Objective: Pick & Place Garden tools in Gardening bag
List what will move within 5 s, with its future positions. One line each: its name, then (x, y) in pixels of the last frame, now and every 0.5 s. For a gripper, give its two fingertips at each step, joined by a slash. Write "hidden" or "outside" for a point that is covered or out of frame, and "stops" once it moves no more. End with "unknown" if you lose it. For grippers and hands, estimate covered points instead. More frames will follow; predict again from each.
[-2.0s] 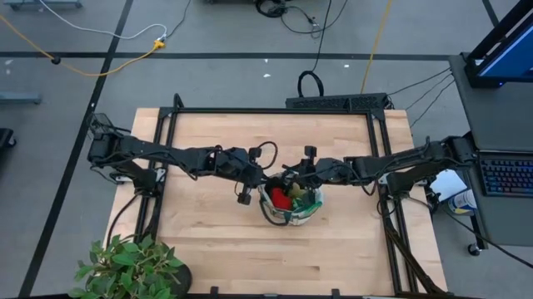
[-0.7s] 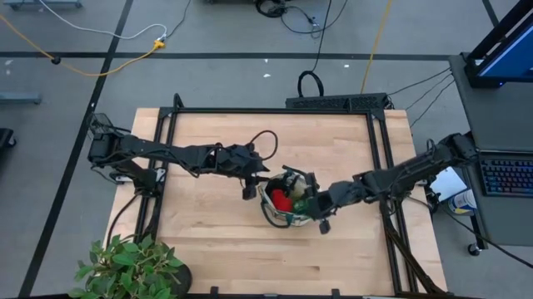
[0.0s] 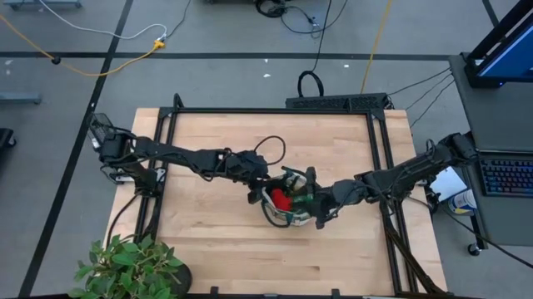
canvas gardening bag: (290, 198) (283, 187) (279, 177) stops
green spray bottle: (303, 203) (296, 190) (293, 175) stops
robot's left gripper: (270, 178)/(271, 184) (266, 165)/(266, 165) (255, 160)/(255, 160) (253, 169)/(255, 175) (229, 149)/(231, 154) (207, 153)/(207, 154) (195, 153)/(195, 155) (200, 157)/(200, 159) (205, 161)/(206, 163) (207, 167)/(208, 169) (209, 174)/(209, 176)
robot's right gripper: (289, 206)/(287, 198) (289, 202)/(288, 194) (289, 201)/(288, 193) (292, 204)/(291, 195) (306, 192)/(305, 183) (323, 176)/(323, 167) (335, 176)/(334, 168) (336, 172)/(336, 164) stops

